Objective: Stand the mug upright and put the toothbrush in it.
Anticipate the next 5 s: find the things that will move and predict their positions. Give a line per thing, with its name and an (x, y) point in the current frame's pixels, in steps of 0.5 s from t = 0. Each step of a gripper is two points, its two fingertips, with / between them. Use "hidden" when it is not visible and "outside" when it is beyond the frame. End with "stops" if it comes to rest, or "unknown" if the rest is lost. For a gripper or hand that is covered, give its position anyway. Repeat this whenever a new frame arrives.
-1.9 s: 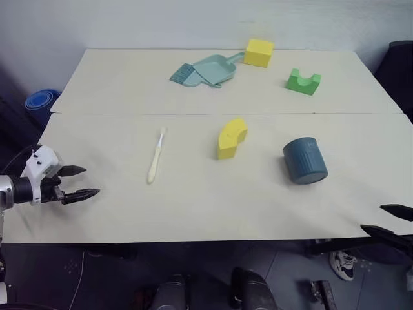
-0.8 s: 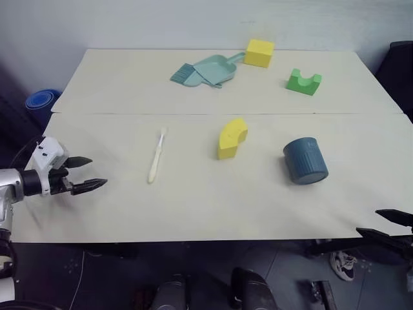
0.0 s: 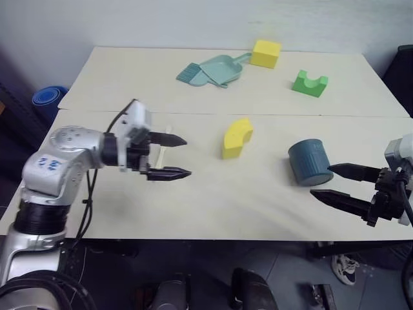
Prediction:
yellow curved block: (237, 138) (237, 138) (230, 121) (217, 92) (120, 109) (66, 138) (68, 144) (62, 155) (64, 153) hidden hidden
blue mug: (311, 163) (311, 163) (311, 163) (308, 161) (311, 163) (313, 164) (311, 164) (302, 159) (302, 159) (298, 159) (297, 156)
white toothbrush: (162, 154) (162, 154) (162, 154) (159, 155) (161, 154) (163, 154) (162, 154) (152, 158) (152, 157) (152, 157) (146, 159)
left gripper: (188, 143)/(192, 173) (217, 143)/(226, 164) (218, 128)/(227, 145) (203, 104)/(211, 117) (111, 123)/(121, 134) (67, 145)/(80, 157) (82, 131)/(96, 152) (167, 137)/(169, 168) (205, 139)/(203, 176) (207, 147)/(205, 183) (212, 138)/(208, 172)
right gripper: (327, 168)/(310, 191) (329, 170)/(310, 198) (332, 172)/(311, 200) (332, 173)/(311, 200) (315, 168)/(300, 196) (300, 162)/(293, 193) (313, 159)/(304, 187) (326, 149)/(341, 153) (316, 156)/(318, 159) (312, 161)/(314, 165) (310, 154)/(313, 158)

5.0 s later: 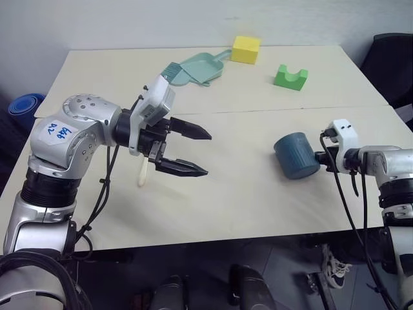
yellow curved block: hidden hidden (55, 161) (53, 161) (55, 160) (63, 152) (64, 147) stops
blue mug: (297, 156) (263, 146) (231, 140) (222, 147) (222, 154) (228, 156) (233, 156) stops
white toothbrush: (146, 159) (146, 159) (146, 159) (144, 159) (146, 159) (153, 156) (157, 154) (164, 147) (200, 112) (234, 87) (239, 127)
left gripper: (212, 138)/(208, 172) (193, 134)/(196, 164) (166, 128)/(176, 154) (155, 127)/(167, 152) (153, 129)/(166, 151) (138, 124)/(158, 136) (153, 140)/(167, 146) (164, 133)/(172, 136) (202, 96)/(208, 97) (239, 70)/(244, 72) (228, 98)/(236, 108)
right gripper: (310, 154)/(313, 158) (276, 137)/(278, 142) (247, 127)/(247, 132) (242, 135)/(238, 143) (254, 144)/(237, 159) (277, 142)/(258, 165) (291, 128)/(284, 167) (304, 137)/(292, 171) (312, 133)/(297, 163) (322, 128)/(303, 154) (328, 132)/(308, 156)

